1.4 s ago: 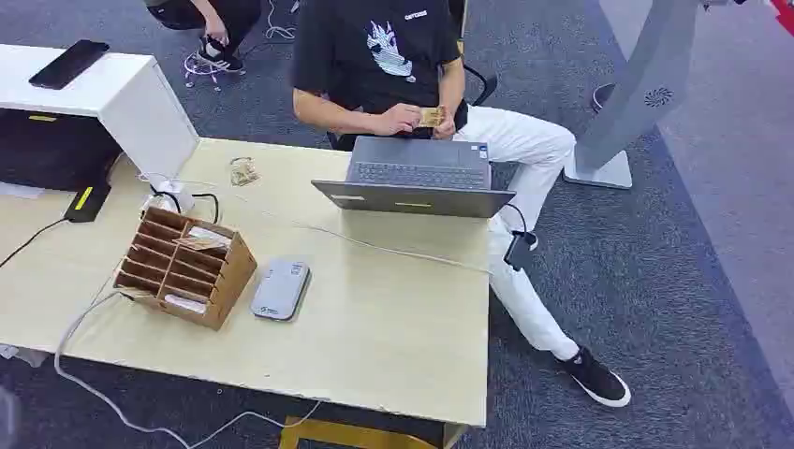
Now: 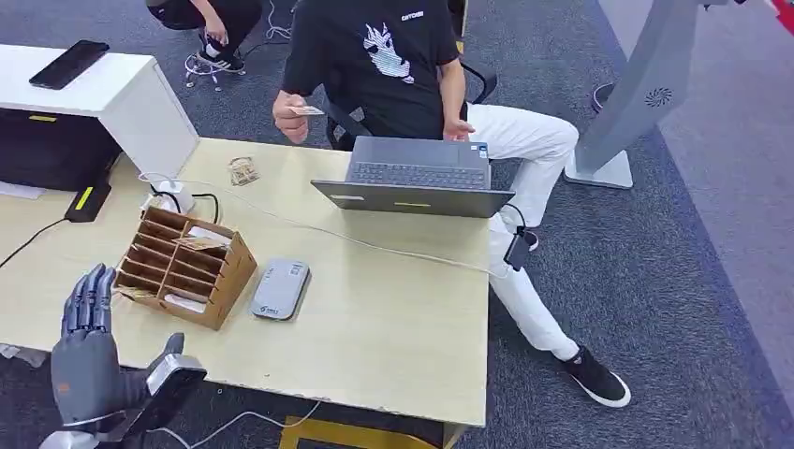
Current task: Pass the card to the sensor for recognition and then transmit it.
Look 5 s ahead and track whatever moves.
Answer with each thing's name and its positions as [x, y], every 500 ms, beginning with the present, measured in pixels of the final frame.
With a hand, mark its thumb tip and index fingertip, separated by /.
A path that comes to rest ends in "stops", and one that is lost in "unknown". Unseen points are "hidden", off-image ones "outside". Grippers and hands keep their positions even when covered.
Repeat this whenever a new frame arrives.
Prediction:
gold card: [305, 110] [222, 122] [139, 134] [84, 150] [101, 158] [112, 151] [112, 136] [113, 128] [143, 136] [242, 155] [263, 222]
robot hand: [179, 335]/[112, 269] [136, 268]/[81, 194] [94, 201]/[51, 118] [83, 151]/[62, 73] [101, 152]/[82, 78] [112, 155]/[101, 103] [109, 136]/[108, 125] [118, 129]/[117, 119] [151, 136]/[151, 127] [249, 156]/[251, 148] [269, 224]/[269, 216]
human hand on the left: [303, 104]/[305, 114] [225, 111]/[223, 119] [148, 118]/[141, 123] [88, 126]/[87, 134] [105, 139]/[95, 142] [117, 139]/[105, 140] [118, 128]/[117, 139] [367, 115]/[368, 130] [368, 117]/[368, 131] [357, 105]/[357, 120] [352, 105]/[354, 120]
human hand on the right: [473, 129]/[457, 139] [474, 131]/[459, 140] [476, 133]/[461, 141] [486, 142]/[470, 145] [506, 134]/[493, 147] [522, 131]/[512, 146] [521, 136]/[510, 151] [475, 91]/[489, 102] [473, 83]/[488, 91] [455, 72]/[470, 82] [455, 74]/[470, 84]

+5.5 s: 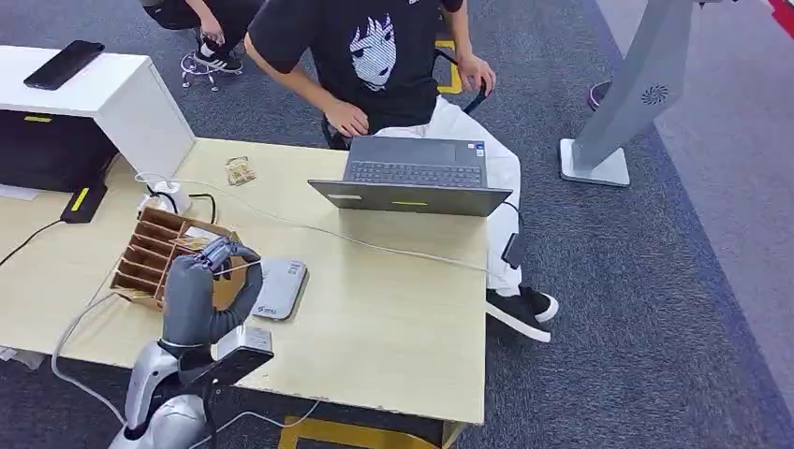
gold card: [242, 267] [225, 275] [192, 269] [187, 255] [198, 245] [221, 242] [247, 246] [247, 254] [240, 263] [233, 272] [248, 260]
robot hand: [254, 264]/[256, 257] [226, 278]/[225, 269] [193, 272]/[191, 263] [186, 260]/[183, 250] [198, 248]/[196, 239] [227, 243]/[224, 234] [251, 248]/[250, 239] [249, 258]/[247, 248] [241, 268]/[237, 258] [232, 278]/[228, 267] [251, 264]/[247, 254]
human hand on the right: [465, 82]/[479, 91] [478, 105]/[489, 114] [489, 116]/[498, 127] stops

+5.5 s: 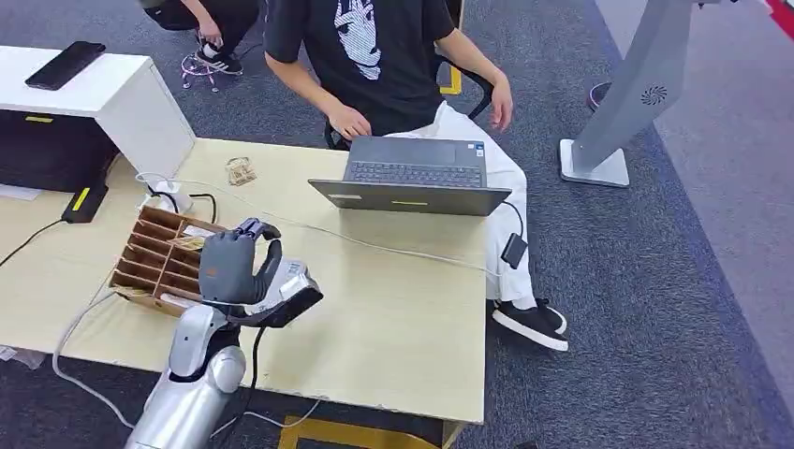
gold card: [268, 242] [269, 260] [270, 273] [272, 276] [273, 274] [271, 249] [243, 190] [146, 157] [104, 141] [154, 144] [203, 147]
robot hand: [275, 243]/[274, 234] [271, 262]/[268, 253] [270, 278]/[266, 267] [272, 281]/[270, 269] [271, 279]/[268, 267] [270, 254]/[267, 242] [252, 197]/[245, 182] [158, 164]/[150, 147] [100, 148]/[84, 123] [108, 152]/[75, 107] [116, 156]/[66, 91]
human hand on the left: [367, 125]/[368, 136] [367, 125]/[368, 136] [367, 125]/[368, 136] [367, 126]/[369, 137] [368, 126]/[369, 137] [369, 126]/[370, 137] [370, 125]/[371, 136] [231, 112]/[228, 136] [148, 108]/[141, 136] [179, 120]/[171, 139] [210, 133]/[200, 142]

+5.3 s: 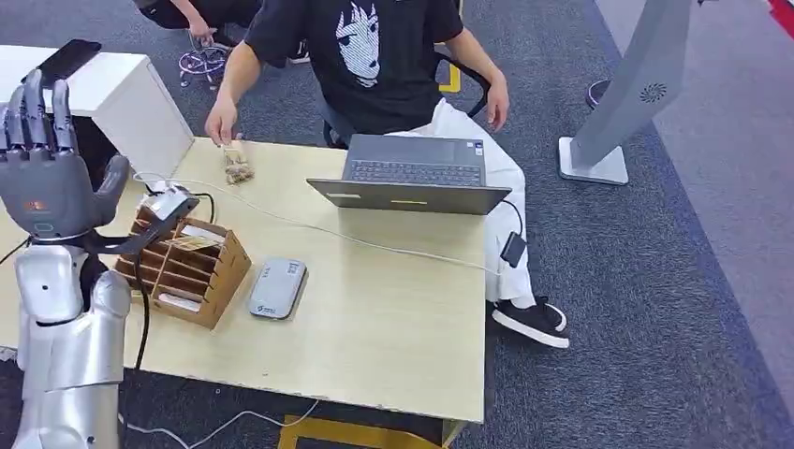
small snack packet: [241, 171] [241, 171] [241, 171] [279, 143] hidden hidden hidden hidden hidden hidden hidden
robot hand: [120, 159]/[61, 82] [166, 202]/[132, 111] [211, 244]/[202, 140] [87, 258]/[112, 160] [78, 270]/[103, 178] [98, 281]/[114, 196] [118, 293]/[125, 213] [145, 276]/[143, 203] [176, 261]/[168, 186] [188, 266]/[182, 192] [184, 271]/[180, 195]
human hand on the left: [228, 140]/[218, 144] [230, 151]/[219, 159] [231, 161]/[220, 175] [274, 136]/[268, 150] [317, 121]/[317, 135] [360, 108]/[365, 122] [403, 96]/[413, 109] [411, 100]/[421, 113] stops
human hand on the right: [489, 118]/[496, 129] [489, 117]/[496, 128] [490, 117]/[496, 128] [460, 107]/[464, 122] [441, 103]/[443, 120] [424, 101]/[424, 119] [407, 98]/[406, 118] [416, 101]/[414, 122] stops

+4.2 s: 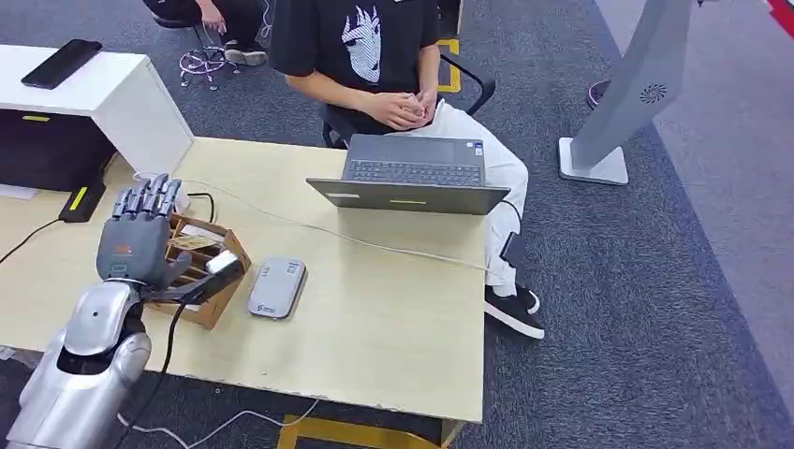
robot hand: [187, 257]/[177, 181] [189, 273]/[185, 198] [181, 270]/[176, 193] [200, 249]/[189, 172] [198, 258]/[193, 184] [188, 267]/[184, 192] [193, 259]/[185, 183] [191, 260]/[185, 185] [183, 261]/[179, 186] [181, 260]/[177, 184] [181, 254]/[177, 180]

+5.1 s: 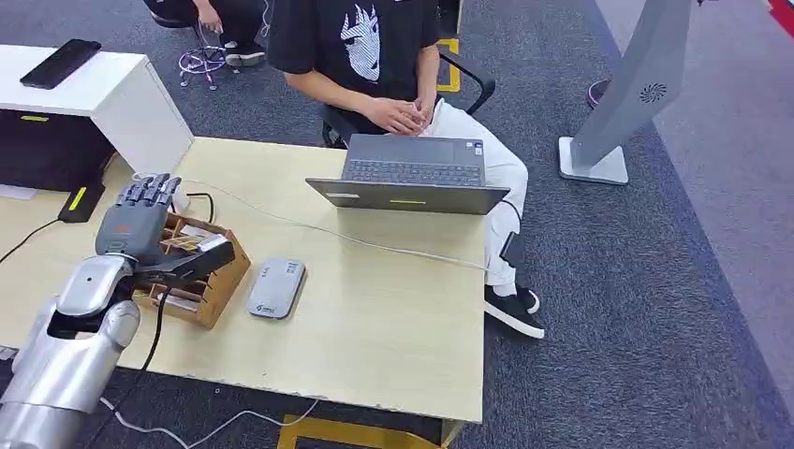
gold card: [191, 242] [189, 242] [186, 242] [185, 242] [186, 237] [190, 223] [191, 196] [125, 149] [90, 148] [82, 156] [122, 127]
robot hand: [181, 253]/[177, 179] [181, 257]/[179, 186] [183, 251]/[182, 179] [189, 245]/[187, 172] [189, 240]/[187, 181] [185, 228]/[184, 206] [179, 199]/[177, 183] [135, 156]/[139, 146] [96, 154]/[97, 142] [65, 175]/[57, 158] [86, 185]/[55, 146]
human hand on the left: [412, 105]/[422, 122] [411, 105]/[421, 122] [412, 105]/[422, 122] [412, 105]/[422, 122] [412, 106]/[422, 122] [412, 107]/[422, 122] [404, 98]/[414, 111] [250, 115]/[235, 135] [139, 118]/[133, 156] [105, 149]/[101, 159] [134, 124]/[130, 136]
human hand on the right: [418, 105]/[417, 128] [418, 105]/[417, 128] [418, 105]/[417, 128] [418, 105]/[417, 128] [418, 106]/[417, 128] [418, 107]/[417, 129] [416, 109]/[414, 130] [411, 119]/[410, 133] stops

